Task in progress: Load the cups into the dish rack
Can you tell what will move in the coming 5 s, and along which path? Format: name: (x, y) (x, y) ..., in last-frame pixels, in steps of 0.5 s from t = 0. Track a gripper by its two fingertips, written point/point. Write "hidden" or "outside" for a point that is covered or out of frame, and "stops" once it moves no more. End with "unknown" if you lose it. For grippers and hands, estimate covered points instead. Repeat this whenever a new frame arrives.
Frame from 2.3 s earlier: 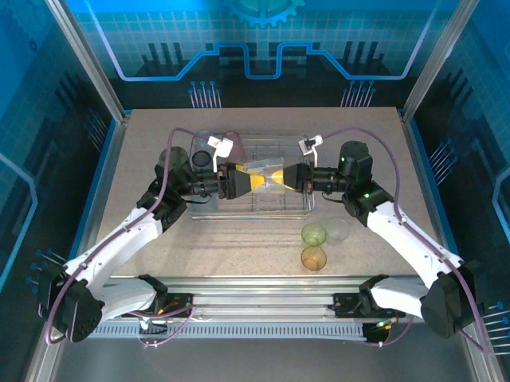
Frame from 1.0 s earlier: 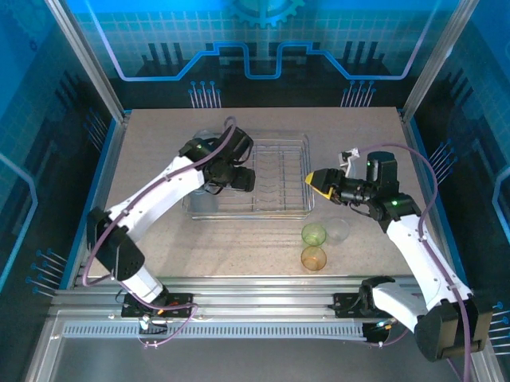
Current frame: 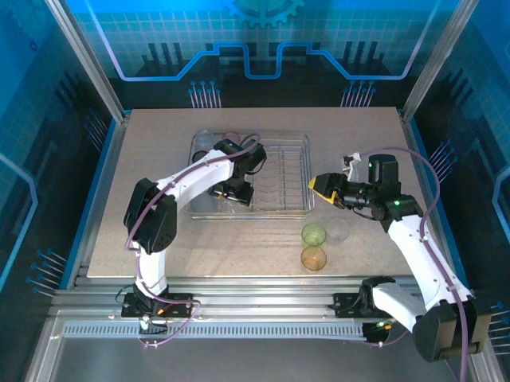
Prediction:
robot's left gripper: (221, 197)/(240, 203) (221, 197)/(242, 203) (218, 194)/(245, 203) (217, 189)/(245, 196) (243, 185)/(269, 194) (280, 197)/(301, 205) (289, 222)/(305, 226) (290, 226)/(304, 228) (291, 229)/(304, 230) (296, 229)/(305, 231) (302, 229)/(304, 229)
robot's right gripper: (310, 184)/(317, 191) (310, 185)/(318, 192) (313, 185)/(321, 192) (318, 191)/(328, 197) (340, 189)/(352, 196) (361, 196)/(372, 206) (356, 198)/(367, 207) stops

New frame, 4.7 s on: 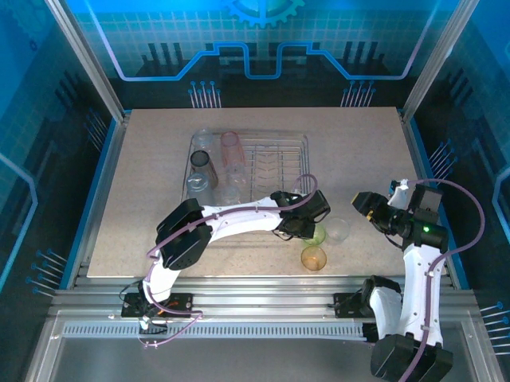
green plastic cup: (313, 234) (315, 230) (315, 223) (303, 198) (292, 171) (292, 157) stops
robot's left gripper: (297, 230)/(304, 231) (303, 229)/(304, 229) (307, 218)/(308, 218) (284, 187)/(284, 187) (267, 166)/(267, 166) (280, 158)/(280, 158) stops
robot's right gripper: (353, 199)/(363, 209) (353, 199)/(363, 209) (353, 199)/(363, 209) (355, 190)/(366, 200) (344, 160)/(351, 165) (315, 158)/(320, 156) (304, 159)/(308, 155) (302, 154)/(305, 150) (299, 160)/(308, 156) (298, 157)/(303, 155) (294, 157)/(297, 155)

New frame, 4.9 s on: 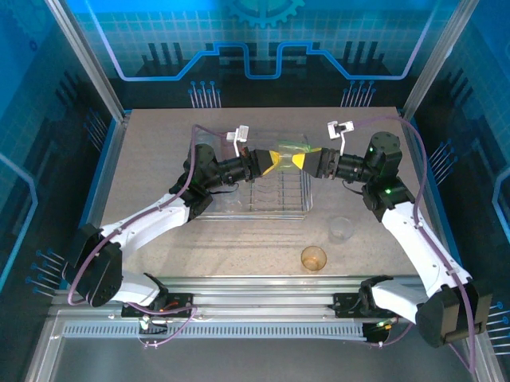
green plastic cup: (292, 155) (291, 153) (291, 151) (303, 147) (301, 143) (295, 149) (291, 152) stops
robot's left gripper: (281, 157)/(281, 157) (281, 156)/(281, 156) (277, 164)/(282, 153) (235, 164)/(253, 158) (217, 168)/(242, 167) (208, 159)/(234, 159) (210, 152)/(238, 154) (215, 153)/(243, 154) (218, 152)/(246, 153) stops
robot's right gripper: (294, 158)/(298, 156) (295, 154)/(297, 153) (295, 152)/(300, 151) (309, 146)/(322, 147) (303, 140)/(319, 138) (291, 144)/(306, 139) (287, 152)/(300, 144) (287, 152)/(297, 141) (289, 163)/(296, 150) (288, 160)/(293, 146) (287, 155)/(293, 138)

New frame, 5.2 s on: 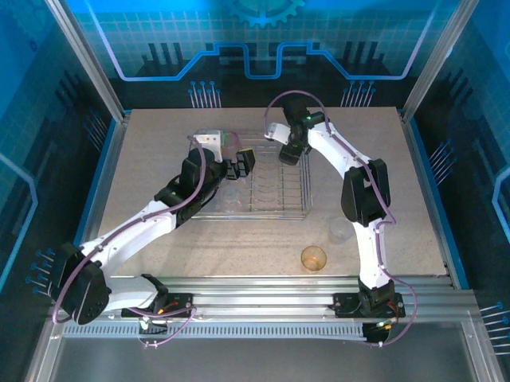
robot's left gripper: (221, 150)/(249, 150) (225, 148)/(253, 149) (225, 149)/(253, 149) (225, 149)/(252, 149) (225, 149)/(252, 149) (226, 150)/(253, 149) (226, 151)/(252, 150) (222, 153)/(249, 152) (219, 163)/(245, 160) (247, 182)/(273, 186) (276, 230)/(297, 240)
robot's right gripper: (287, 158)/(295, 137) (286, 159)/(296, 136) (289, 166)/(297, 144) (294, 161)/(302, 139) (298, 156)/(309, 135) (295, 148)/(308, 128) (297, 159)/(311, 140) (299, 157)/(314, 137) (307, 148)/(330, 123) (342, 152)/(379, 138) (354, 185)/(387, 181)

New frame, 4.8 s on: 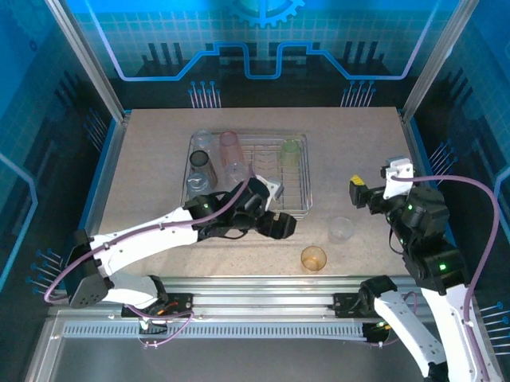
amber plastic cup: (313, 258) (313, 258) (313, 258) (313, 258) (313, 257) (300, 237) (289, 205) (289, 180) (291, 166) stops
robot's left gripper: (269, 215)/(292, 224) (284, 242)/(304, 251) (289, 248)/(306, 254) (292, 252)/(305, 257) (301, 253)/(301, 253) (288, 239)/(288, 239) (277, 207)/(277, 207) (274, 174)/(274, 174) (280, 169)/(280, 168) stops
robot's right gripper: (357, 176)/(393, 168) (345, 194)/(374, 191) (344, 200)/(372, 198) (344, 200)/(372, 198) (344, 201)/(373, 199) (345, 197)/(373, 194) (332, 182)/(360, 176) (323, 160)/(337, 157) (313, 157)/(320, 155) (302, 160)/(308, 160) (296, 159)/(300, 159)

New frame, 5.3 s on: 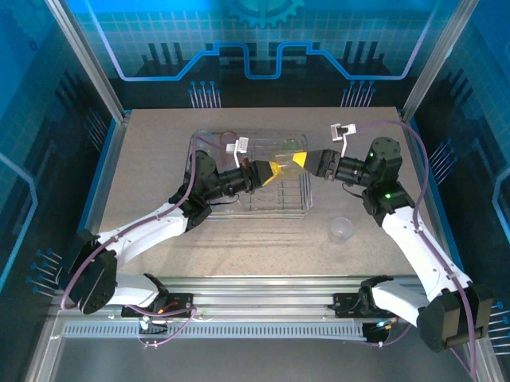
robot's left gripper: (280, 168)/(280, 168) (279, 166)/(279, 166) (279, 166)/(279, 166) (274, 175)/(280, 168) (259, 183)/(271, 175) (212, 182)/(234, 179) (188, 183)/(215, 184) (188, 185)/(217, 189) (190, 183)/(219, 190) (194, 180)/(223, 188) (195, 179)/(224, 186)
robot's right gripper: (296, 156)/(299, 157) (294, 155)/(297, 155) (290, 154)/(292, 155) (289, 159)/(294, 160) (294, 156)/(304, 157) (295, 156)/(311, 154) (286, 158)/(301, 152) (284, 162)/(295, 151) (283, 164)/(291, 150) (283, 167)/(290, 152) (284, 171)/(290, 157)

